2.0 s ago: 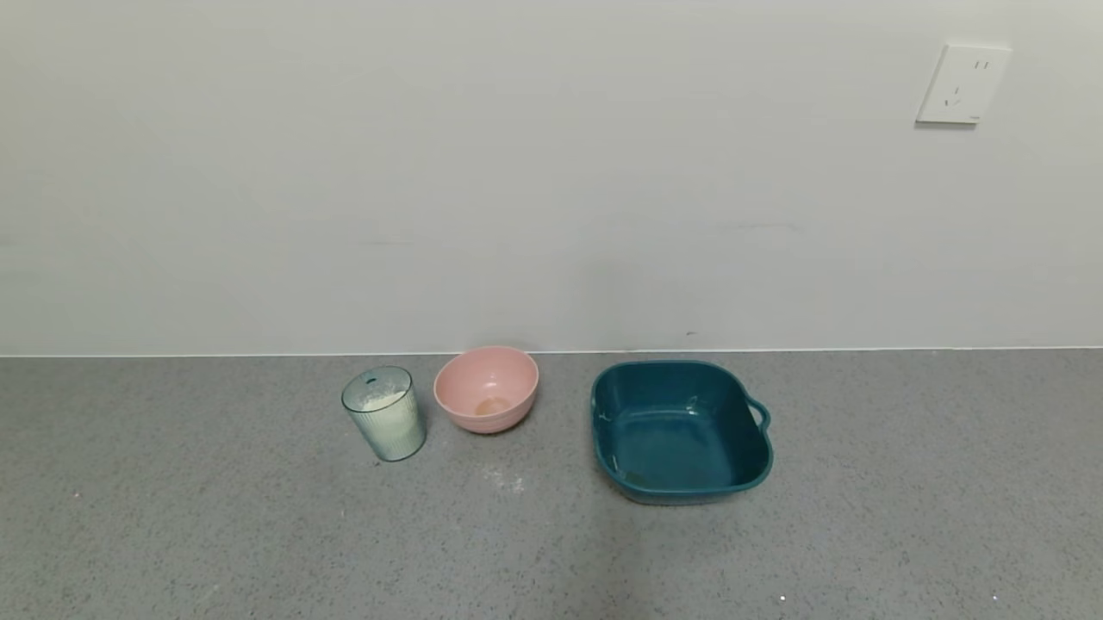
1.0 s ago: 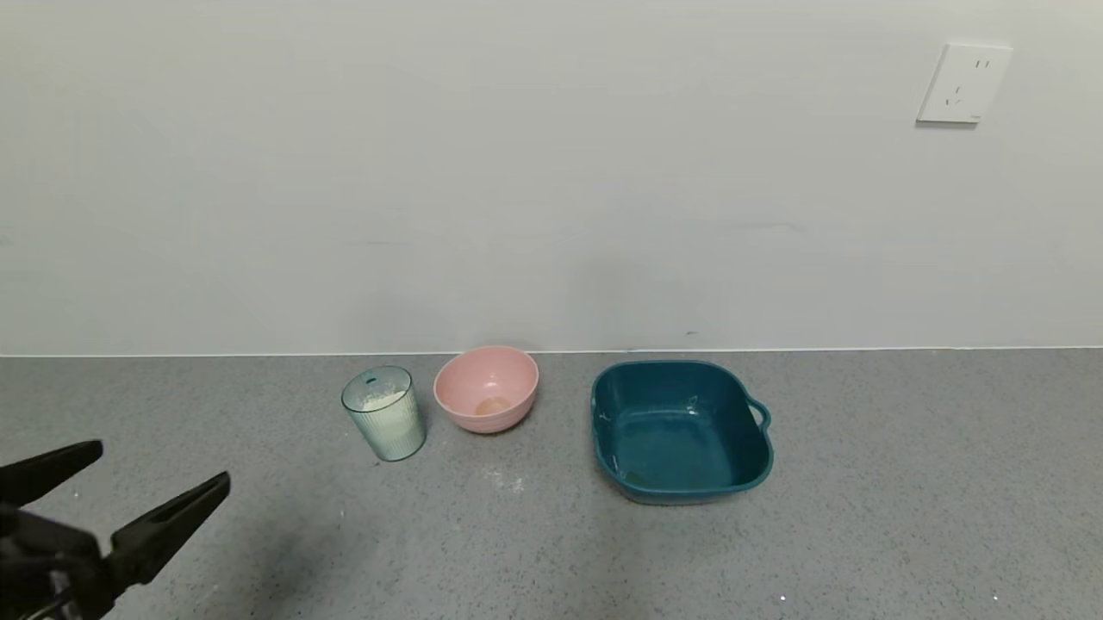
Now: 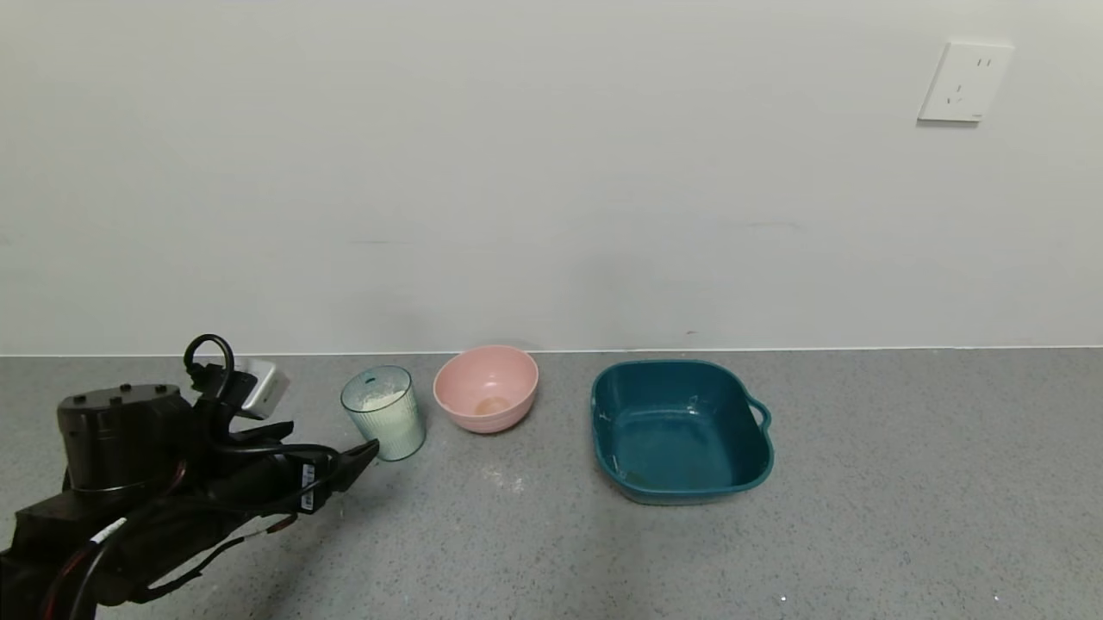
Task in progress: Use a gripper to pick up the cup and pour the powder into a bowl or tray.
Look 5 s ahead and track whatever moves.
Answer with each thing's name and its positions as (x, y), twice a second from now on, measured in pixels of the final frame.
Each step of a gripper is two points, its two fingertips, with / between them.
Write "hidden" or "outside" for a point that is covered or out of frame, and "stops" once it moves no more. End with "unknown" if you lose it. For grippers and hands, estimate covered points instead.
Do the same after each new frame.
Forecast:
translucent ribbed cup of white powder: (384, 413) (384, 413) (384, 413) (384, 413) (387, 409) (388, 407) (387, 406) (377, 390) (365, 357) (376, 337) (392, 325)
robot's left gripper: (284, 427)/(367, 443) (322, 438)/(396, 453) (339, 435)/(410, 449) (351, 421)/(418, 432) (360, 407)/(425, 417) (364, 406)/(427, 416) (369, 408)/(418, 415) (360, 397)/(411, 404) (337, 363)/(390, 375) (344, 332)/(392, 356) (361, 311)/(397, 350)

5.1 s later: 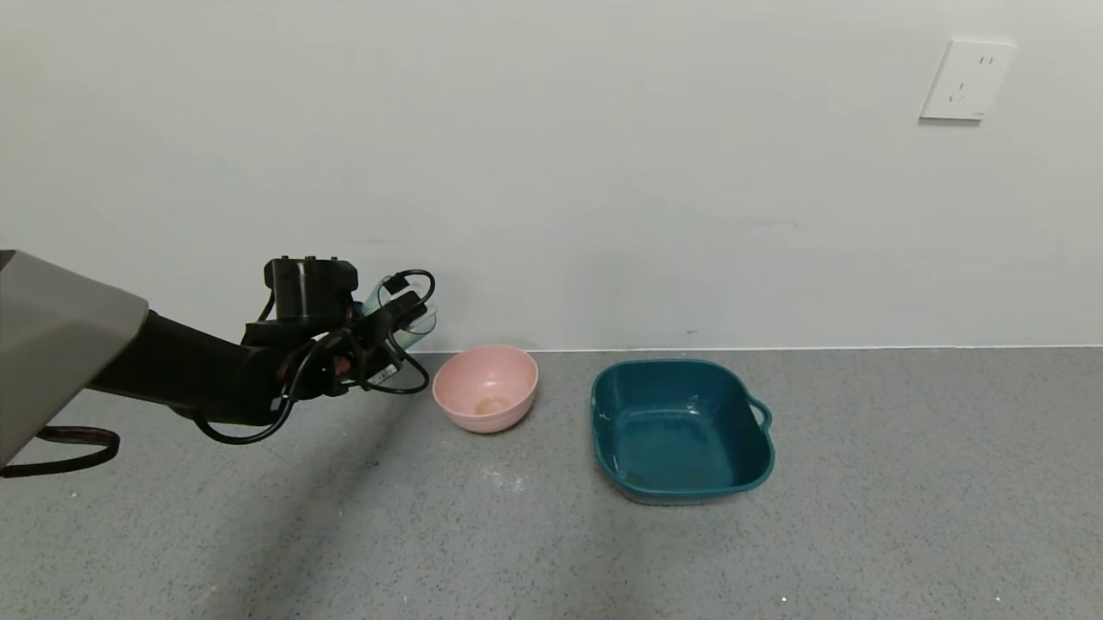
translucent ribbed cup of white powder: (395, 324) (401, 321) (419, 325) (426, 331) (433, 336) (438, 338) (443, 339) (453, 336) (431, 315) (426, 322) (422, 327)
robot's left gripper: (360, 309)/(394, 350) (362, 303)/(377, 352) (390, 302)/(393, 353) (397, 304)/(389, 355) (408, 304)/(390, 353) (415, 305)/(391, 353) (423, 306)/(394, 351) (433, 302)/(403, 347) (409, 283)/(387, 330) (394, 305)/(393, 356) (385, 314)/(406, 363)

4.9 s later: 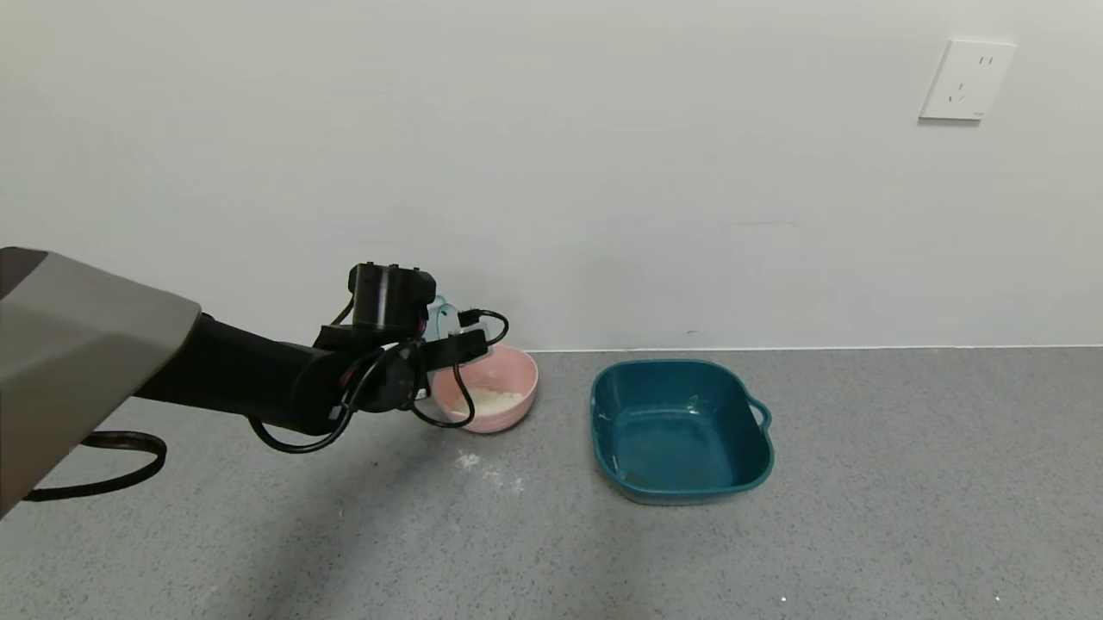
translucent ribbed cup of white powder: (426, 329) (411, 322) (381, 340) (352, 360) (362, 384) (371, 404) (374, 412) stops
robot's left gripper: (391, 316)/(406, 367) (369, 314)/(410, 353) (336, 349)/(392, 367) (325, 369)/(382, 379) (338, 394)/(393, 401) (346, 410)/(400, 414) (351, 421)/(404, 425) (352, 427)/(406, 432) (346, 427)/(411, 433) (339, 420)/(408, 426) (302, 396)/(383, 402)

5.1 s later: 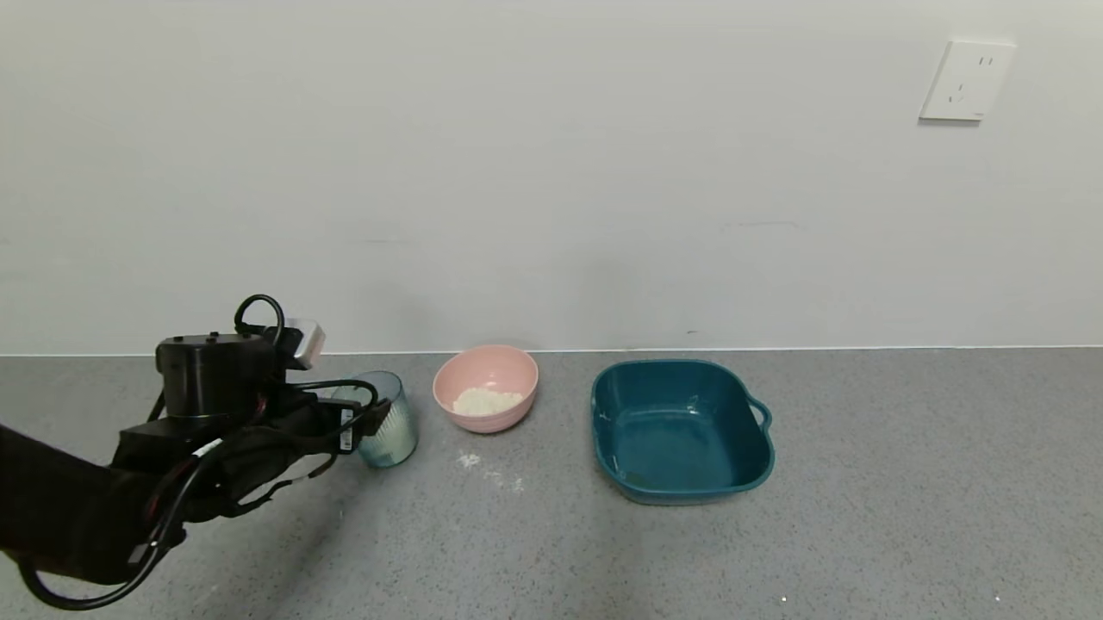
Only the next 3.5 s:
robot's left gripper: (294, 395)/(377, 401) (211, 409)/(316, 416) (76, 499)/(214, 504) outside/(106, 616) outside outside outside outside

